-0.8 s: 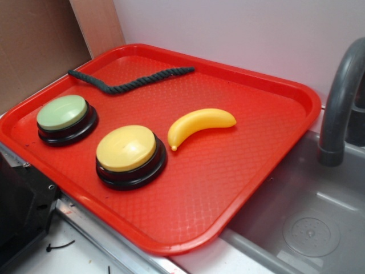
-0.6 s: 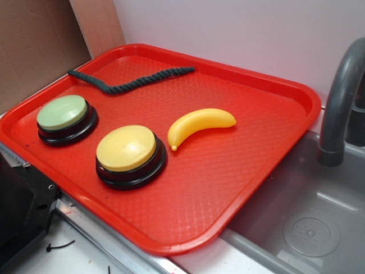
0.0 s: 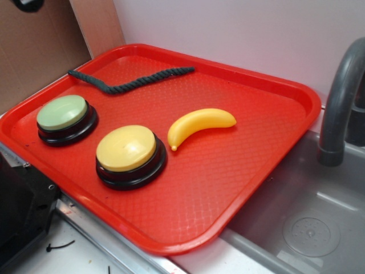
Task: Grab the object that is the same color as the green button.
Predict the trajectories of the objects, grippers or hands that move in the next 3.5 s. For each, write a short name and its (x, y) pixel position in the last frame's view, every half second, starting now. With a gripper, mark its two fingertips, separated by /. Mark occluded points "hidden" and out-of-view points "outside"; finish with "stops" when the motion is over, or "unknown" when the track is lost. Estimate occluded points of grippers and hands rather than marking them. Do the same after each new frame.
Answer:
dark green rope: (131, 86) (131, 86) (131, 86) (131, 85) (131, 85) (131, 85) (128, 81) (88, 46)
robot's right gripper: outside/(37, 4) (76, 13)/(78, 32) (113, 49)/(108, 69) (132, 80)/(127, 99) (133, 83)/(128, 101) (131, 87)/(128, 97) (126, 88)/(124, 94) (91, 51)/(92, 55)

